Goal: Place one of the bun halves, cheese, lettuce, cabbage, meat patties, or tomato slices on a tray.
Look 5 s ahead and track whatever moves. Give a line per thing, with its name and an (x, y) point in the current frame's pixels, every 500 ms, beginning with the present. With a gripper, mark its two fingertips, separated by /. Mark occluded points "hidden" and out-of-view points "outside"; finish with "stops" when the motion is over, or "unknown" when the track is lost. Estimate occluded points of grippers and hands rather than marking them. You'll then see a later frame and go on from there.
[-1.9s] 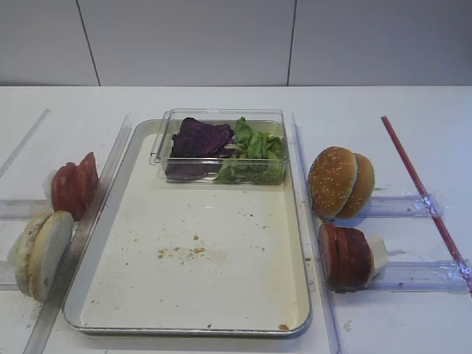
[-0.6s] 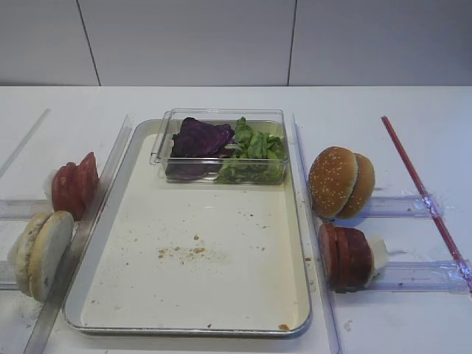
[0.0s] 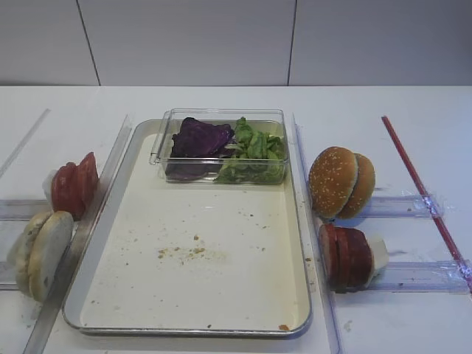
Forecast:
plain bun half: (51, 256) (51, 256) (51, 256) (51, 256) (51, 256) (52, 256) (54, 255) (54, 253) (53, 249) (53, 245) (57, 232)
robot's left gripper: outside outside outside/(23, 222) (26, 237)/(70, 239) (38, 233)/(82, 234) (43, 239)/(85, 240) (50, 243)/(73, 244) (56, 243)/(64, 244) (56, 242)/(63, 242) (51, 232)/(58, 232) (47, 228)/(53, 228)

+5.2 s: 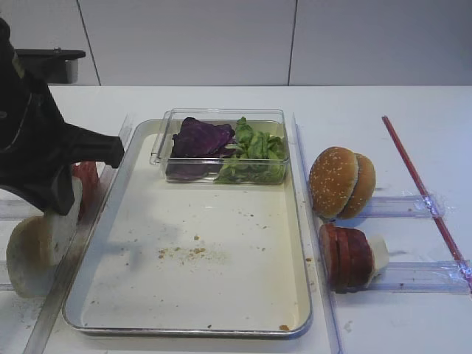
plain bun half: (62, 221) (79, 213) (136, 216) (198, 228) (212, 231) (214, 232) (217, 234) (216, 240) (215, 247) stops
robot's left gripper: (54, 209)/(61, 209) (72, 198)/(78, 197) (128, 200)/(133, 199) (193, 219)/(197, 217) (204, 210)/(207, 208) (211, 222)/(214, 220) (202, 219)/(205, 217) (190, 229)/(205, 220) (174, 222)/(195, 212) (159, 229)/(182, 221) (164, 211)/(189, 210)

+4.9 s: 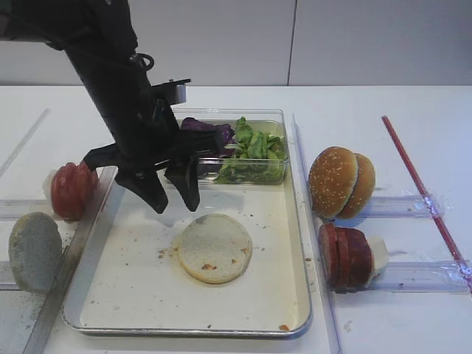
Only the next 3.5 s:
robot's left gripper: (168, 211)/(192, 208) (135, 173)/(163, 175) (76, 127)/(108, 129) outside outside outside stops

